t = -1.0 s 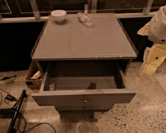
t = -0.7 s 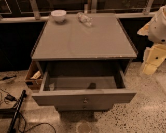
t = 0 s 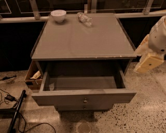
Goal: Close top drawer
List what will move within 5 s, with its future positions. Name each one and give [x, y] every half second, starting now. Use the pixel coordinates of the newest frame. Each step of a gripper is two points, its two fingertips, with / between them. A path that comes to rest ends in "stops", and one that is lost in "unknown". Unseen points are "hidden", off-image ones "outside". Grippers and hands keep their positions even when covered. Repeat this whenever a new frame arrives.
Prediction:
gray wooden top drawer: [84, 84] [84, 84] [84, 84] [84, 84] [84, 84] [84, 84] [84, 84] [84, 84] [84, 84] [84, 83] [84, 80]
robot gripper with yellow fingers: [135, 53]/[135, 71] [131, 76]/[131, 79] [126, 94]/[126, 96] [124, 98]/[124, 100] [121, 102]/[122, 104] [119, 105]/[119, 108] [116, 108]/[116, 111] [115, 106]/[116, 109] [115, 102]/[115, 104] [113, 96]/[113, 99] [112, 91]/[112, 94]

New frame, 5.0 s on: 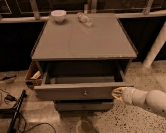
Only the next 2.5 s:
gray wooden top drawer: [84, 80] [84, 76] [84, 73] [84, 71] stops
robot gripper with yellow fingers: [112, 91]/[112, 94] [110, 85]/[110, 88] [108, 80]/[108, 82] [106, 77]/[106, 79] [105, 77]/[105, 79] [107, 90]/[107, 92]

